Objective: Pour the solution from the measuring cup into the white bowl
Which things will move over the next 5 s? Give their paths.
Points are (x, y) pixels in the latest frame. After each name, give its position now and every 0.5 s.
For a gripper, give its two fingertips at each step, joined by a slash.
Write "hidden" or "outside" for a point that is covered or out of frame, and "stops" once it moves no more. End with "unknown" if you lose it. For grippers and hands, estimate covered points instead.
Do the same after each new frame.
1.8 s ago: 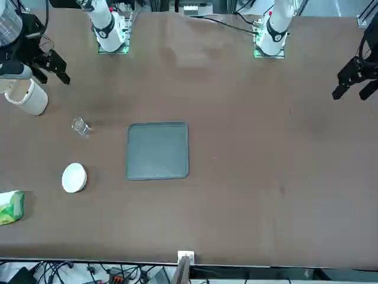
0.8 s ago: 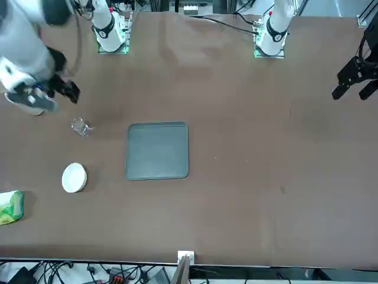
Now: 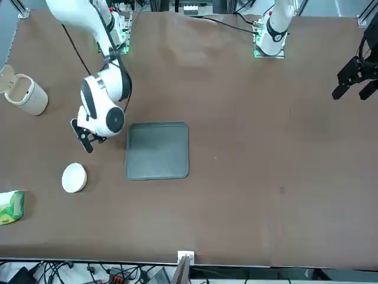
clear measuring cup: hidden (81, 127) (81, 127) (81, 127) (81, 127) (81, 126) (80, 126) (75, 127) (69, 135) (67, 148) (69, 162)
left gripper: (97, 141)/(86, 124) (90, 140)/(88, 122) (86, 139)/(89, 121) (82, 137)/(88, 119) (79, 135)/(85, 118) (76, 134)/(83, 117) (75, 133)/(81, 118) (71, 135)/(77, 119) (67, 145)/(71, 127) (67, 159)/(69, 140) (71, 173)/(69, 153)

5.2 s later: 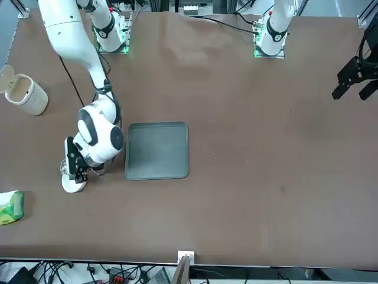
clear measuring cup: (69, 167) (72, 171) (75, 173) (78, 173) (79, 172) (74, 168) (68, 163) (67, 162) (67, 156) hidden hidden
left gripper: (72, 178)/(68, 159) (76, 181)/(72, 162) (78, 183)/(75, 164) (80, 183)/(79, 163) (80, 181)/(81, 163) (77, 178)/(77, 159) (73, 174)/(73, 155) (71, 173)/(71, 153) (70, 166)/(69, 147) (75, 153)/(74, 134) (74, 140)/(77, 123)

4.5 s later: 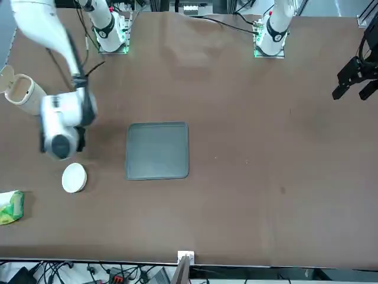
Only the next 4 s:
left gripper: (75, 153)/(74, 134) (74, 140)/(77, 123) (74, 127)/(80, 112) (74, 124)/(82, 108) (78, 131)/(84, 113) (86, 138)/(86, 119) (85, 131)/(74, 112) (70, 116)/(54, 101) (57, 101)/(39, 93)

